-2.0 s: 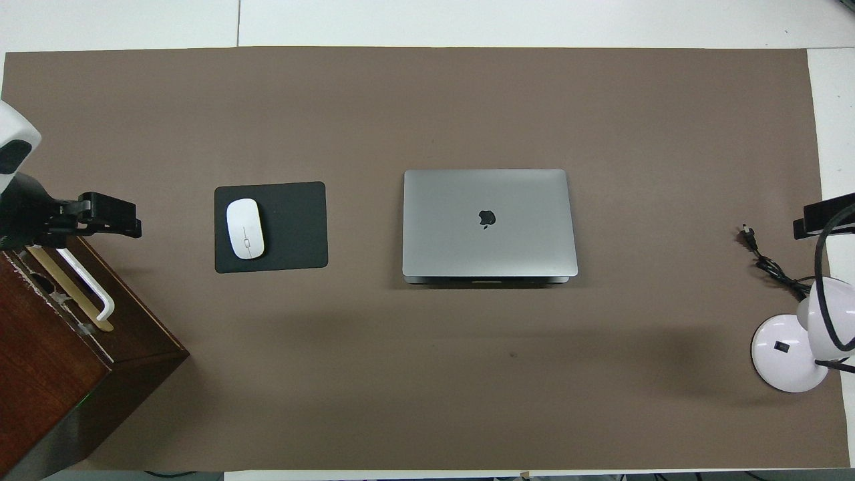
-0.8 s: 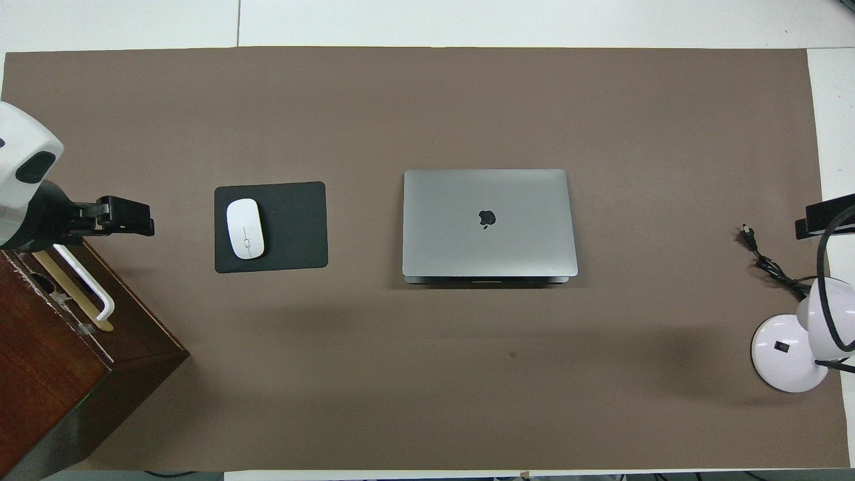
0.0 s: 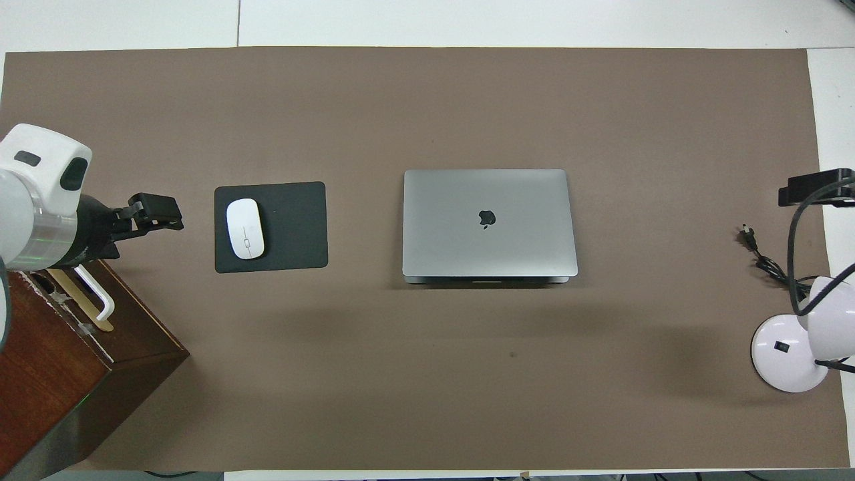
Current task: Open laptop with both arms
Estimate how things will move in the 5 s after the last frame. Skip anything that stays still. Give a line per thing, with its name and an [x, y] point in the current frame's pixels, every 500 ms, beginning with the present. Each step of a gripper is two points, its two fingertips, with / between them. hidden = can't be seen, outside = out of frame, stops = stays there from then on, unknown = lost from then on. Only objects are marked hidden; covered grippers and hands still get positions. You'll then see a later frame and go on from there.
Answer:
robot's left gripper: [175, 221]/[115, 249] [184, 221]/[131, 261] [209, 240]/[196, 264] [231, 271]/[231, 271] [274, 264]/[274, 265] [325, 259]/[325, 260] [346, 262]/[346, 263] [375, 274]/[375, 275] [392, 284]/[392, 284] [402, 281]/[402, 281] [408, 272]/[408, 272]
robot's right gripper: outside/[786, 196] [766, 165]/[706, 155] [667, 164]/[621, 135] [552, 191]/[517, 151] [519, 233]/[496, 188] [493, 287]/[475, 242] [504, 311]/[486, 265] [527, 308]/[508, 263] [550, 288]/[523, 248] [547, 267]/[523, 227] [546, 257]/[529, 216]

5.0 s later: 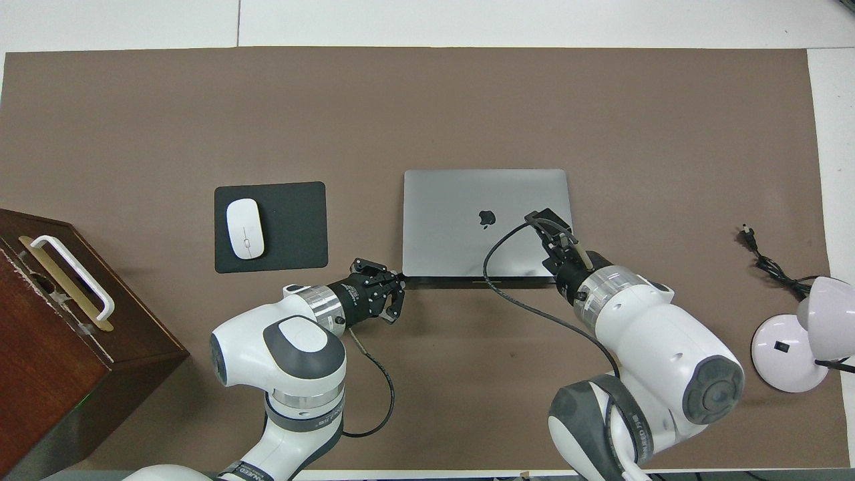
robot's right gripper: [546, 257]/[529, 216] [533, 264]/[519, 223] [515, 272]/[505, 233] [516, 278]/[509, 239] [516, 281]/[508, 242] [516, 284]/[507, 245] [517, 275]/[509, 236] [519, 264]/[511, 225] [518, 261]/[511, 221] [514, 250]/[507, 210] [510, 239]/[504, 198]

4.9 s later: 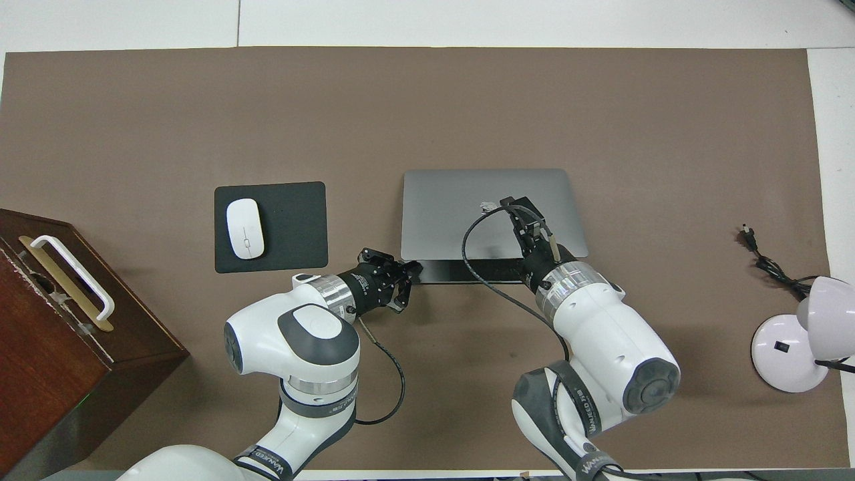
silver laptop: [490, 227] [490, 227] [492, 226] [492, 226] [492, 226] [491, 225] [490, 220] [490, 215] [490, 210] [490, 206] [490, 203]
robot's right gripper: [511, 242]/[505, 201] [507, 230]/[501, 188] [502, 217]/[496, 173] [502, 203]/[496, 155] [511, 188]/[505, 138] [520, 172]/[513, 121] [528, 160]/[519, 108] [531, 148]/[523, 94] [541, 143]/[533, 90] [552, 133]/[544, 79] [551, 130]/[544, 75]

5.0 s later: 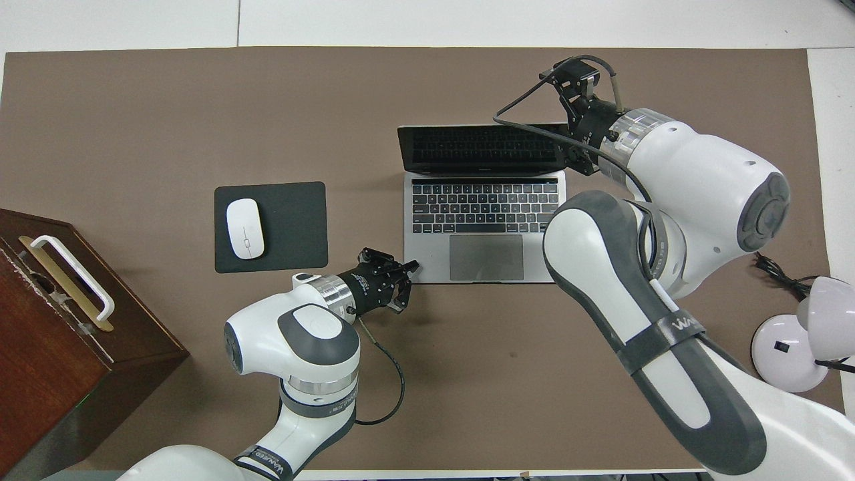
robot's left gripper: [414, 262]/[414, 262] [414, 262]/[414, 262] [414, 261]/[414, 261] [407, 244]/[407, 245] [373, 204]/[373, 204] [322, 171]/[323, 171] [306, 157]/[306, 158] [274, 148]/[274, 148] [228, 124]/[228, 124] [229, 150]/[229, 150] [210, 183]/[210, 184]
robot's right gripper: [551, 130]/[544, 75] [532, 118]/[529, 54] [556, 99]/[558, 21] [590, 94]/[584, 15] [646, 110]/[618, 50] [731, 153]/[680, 119] [795, 181]/[732, 158] [849, 194]/[776, 182] outside/[784, 206] outside/[786, 219] outside/[791, 221]

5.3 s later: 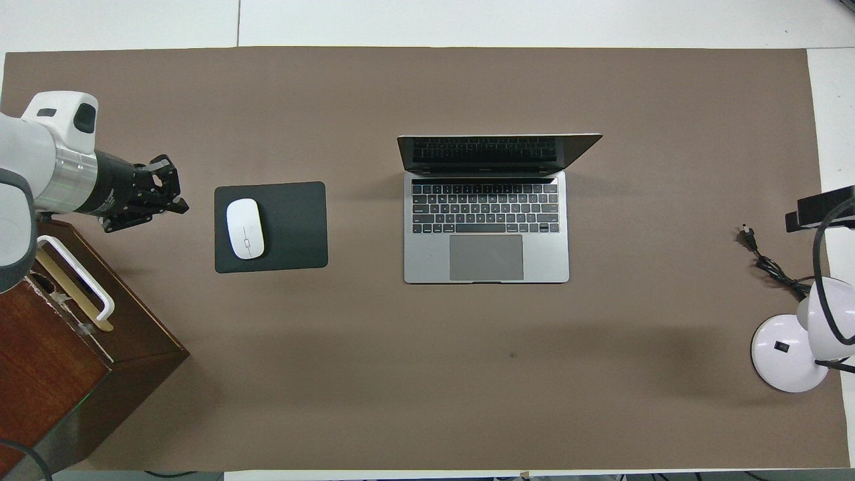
robot's left gripper: [180, 207]/[180, 207] [165, 248]/[165, 249] [161, 244]/[141, 260] [178, 225]/[125, 257] [169, 225]/[113, 251] [179, 238]/[121, 261] [161, 239]/[98, 259] [138, 239]/[70, 253] [137, 234]/[70, 248] [127, 216]/[58, 231] [132, 209]/[63, 223]

